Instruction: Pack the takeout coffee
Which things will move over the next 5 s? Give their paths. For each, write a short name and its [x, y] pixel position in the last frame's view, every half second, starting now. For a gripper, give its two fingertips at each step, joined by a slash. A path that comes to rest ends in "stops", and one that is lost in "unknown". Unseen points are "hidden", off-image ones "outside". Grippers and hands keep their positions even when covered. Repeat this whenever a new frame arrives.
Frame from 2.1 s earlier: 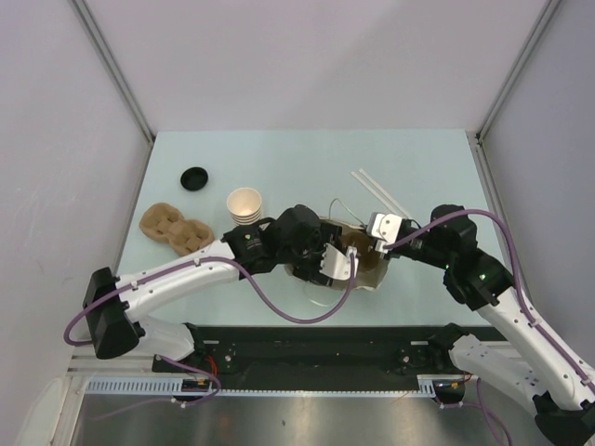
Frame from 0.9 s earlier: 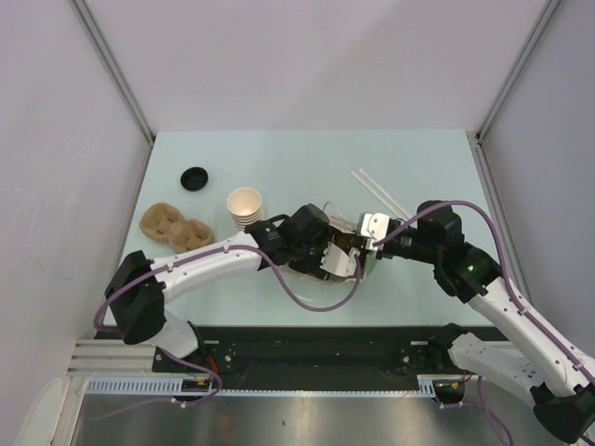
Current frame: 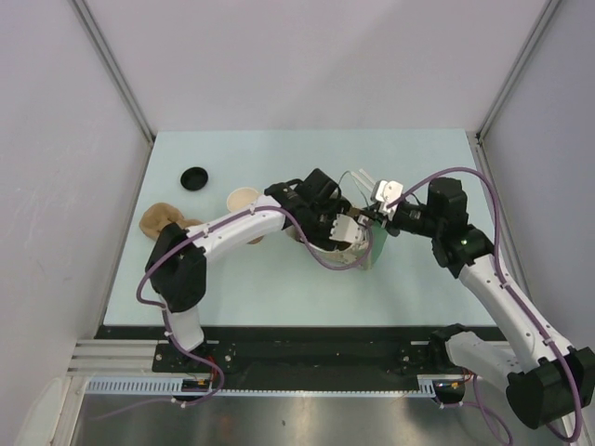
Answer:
green patterned paper bag: [340, 236] [345, 230] [345, 229] [344, 227] [342, 224] [339, 224] [337, 224] [335, 225] [331, 227] [328, 225] [331, 219]
robot's left gripper: [328, 217]/[321, 243] [333, 212]/[327, 237] [335, 212]/[328, 237] [335, 211]/[328, 236] [333, 209]/[327, 236] [334, 205]/[328, 235] [336, 202]/[329, 233] [342, 193]/[336, 225] [346, 175]/[344, 207] [334, 147]/[342, 173] [306, 118]/[326, 136]
robot's right gripper: [360, 211]/[360, 211] [365, 200]/[365, 200] [368, 198]/[368, 198] [367, 197]/[367, 197] [366, 195]/[366, 195] [365, 196]/[365, 196] [364, 199]/[364, 199] [362, 202]/[362, 202] [360, 204]/[360, 204] [356, 203]/[356, 203] [350, 193]/[359, 176]

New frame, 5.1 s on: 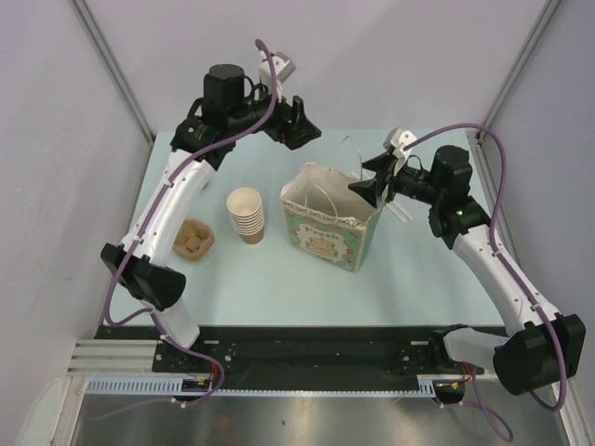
white wrapped straw: [386, 194] [386, 194] [386, 194] [386, 194] [386, 194] [386, 194] [389, 194] [409, 115] [374, 122] [339, 169] [324, 196]
robot's left gripper: [299, 116]/[320, 132] [283, 110]/[306, 123] [265, 119]/[288, 131] [260, 130]/[283, 141] [255, 137]/[278, 147] [257, 146]/[279, 156] [256, 146]/[279, 157] [250, 108]/[275, 120] [244, 101]/[271, 115] [238, 120]/[265, 135] [235, 129]/[263, 143]
robot's right gripper: [349, 184]/[361, 165] [395, 149]/[416, 135] [396, 183]/[408, 177] [391, 189]/[399, 185] [384, 199]/[391, 194] [388, 200]/[395, 196] [392, 198]/[392, 198] [438, 128]/[438, 128] [345, 141]/[345, 141] [331, 185]/[331, 185] [334, 206]/[334, 206]

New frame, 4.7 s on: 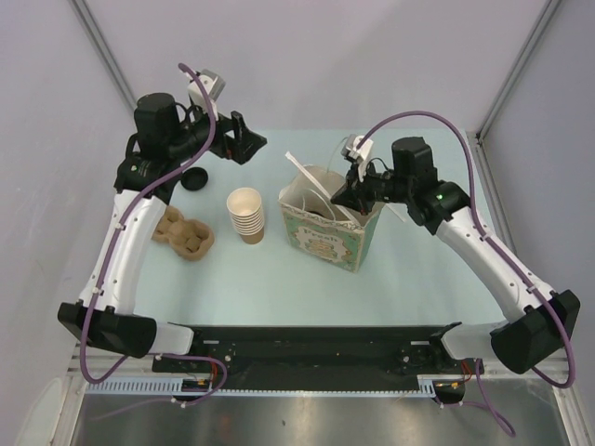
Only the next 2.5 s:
robot's left gripper: [237, 124]/[265, 138] [232, 130]/[260, 144] [229, 129]/[257, 141] [210, 119]/[239, 128] [201, 178]/[228, 183] [190, 229]/[220, 240]
robot's right gripper: [332, 198]/[332, 198] [336, 210]/[336, 209] [338, 210]/[348, 191] [362, 157]/[391, 135] [403, 185]/[436, 175] [411, 236]/[444, 227]

